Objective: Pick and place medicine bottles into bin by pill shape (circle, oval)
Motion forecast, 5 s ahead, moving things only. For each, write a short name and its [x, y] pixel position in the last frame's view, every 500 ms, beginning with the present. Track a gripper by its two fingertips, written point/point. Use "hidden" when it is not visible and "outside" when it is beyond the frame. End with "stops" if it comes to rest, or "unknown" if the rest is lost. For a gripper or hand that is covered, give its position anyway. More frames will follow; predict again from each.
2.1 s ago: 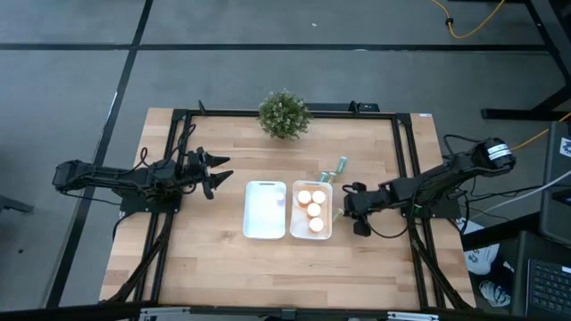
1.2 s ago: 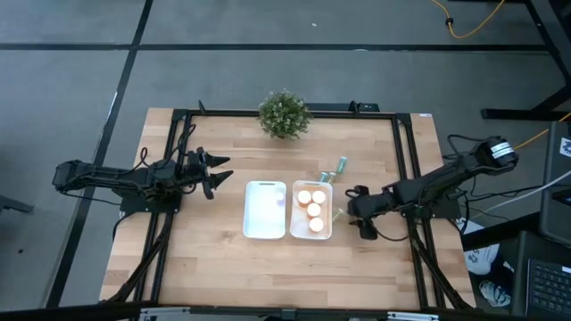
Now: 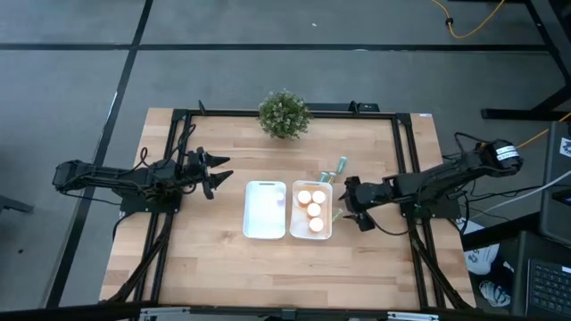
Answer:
small bottle with yellow-green pills: [337, 215] [337, 215] [337, 215] [345, 216] hidden [389, 260] [391, 264] [393, 264] stops
robot's right gripper: [343, 217]/[339, 200] [341, 222]/[336, 207] [340, 218]/[338, 210] [348, 220]/[347, 213] [373, 234]/[376, 228] [387, 265]/[391, 260] [393, 275]/[398, 270] [397, 269]/[403, 265] [396, 268]/[402, 263] stops

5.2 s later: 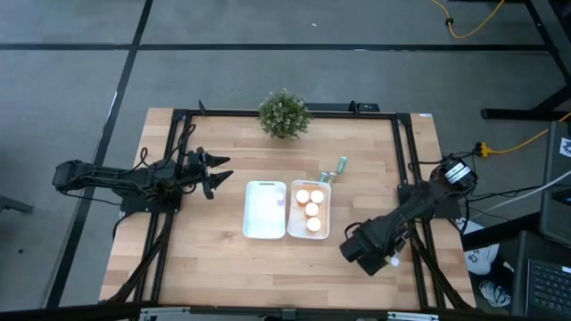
small bottle with yellow-green pills: [393, 259] [396, 264] [412, 280] [412, 282] [412, 282] [412, 282] [412, 281] [411, 280] hidden hidden hidden

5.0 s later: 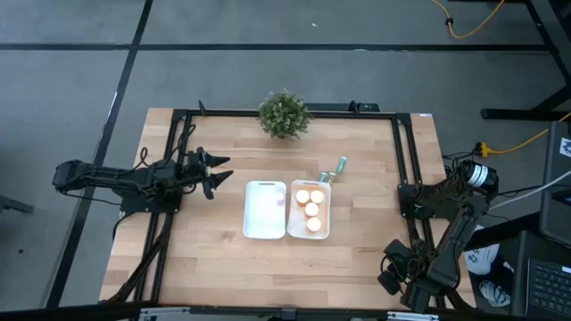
robot's right gripper: [391, 265]/[397, 260] [388, 263]/[392, 258] [360, 246]/[363, 240] [311, 223]/[313, 217] [267, 211]/[268, 204] [267, 204]/[269, 197] [269, 206]/[271, 200] [269, 209]/[270, 203] [269, 212]/[271, 201] [272, 211]/[274, 198] [299, 205]/[299, 194]

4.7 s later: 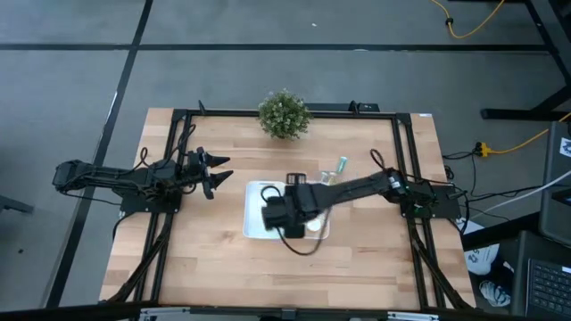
robot's right gripper: [290, 208]/[290, 196] [312, 204]/[312, 192] [334, 188]/[336, 177] [339, 167]/[344, 159] [333, 162]/[336, 154] [342, 162]/[344, 153] [345, 166]/[344, 157] [339, 165]/[336, 156] [342, 169]/[341, 160] [343, 178]/[345, 170] [342, 181]/[345, 174]

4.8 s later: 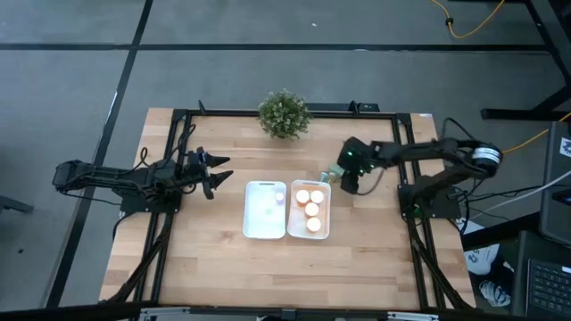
robot's right gripper: [341, 180]/[343, 172] [342, 181]/[346, 174] [344, 181]/[349, 174] [345, 183]/[352, 173] [345, 180]/[352, 171] [342, 179]/[349, 169] [336, 177]/[343, 167] [339, 173]/[342, 169] [335, 162]/[338, 157] [321, 167]/[323, 160] [308, 185]/[308, 178]

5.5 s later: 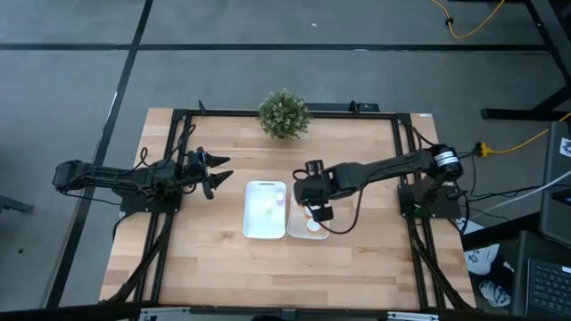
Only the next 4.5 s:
robot's right gripper: [309, 195]/[308, 188] [300, 196]/[298, 189] [297, 193]/[294, 186] [295, 192]/[291, 186] [289, 189]/[284, 185] [286, 196]/[281, 193] [276, 207]/[271, 207] [280, 218]/[274, 220] [281, 216]/[275, 218] [280, 212]/[273, 215]

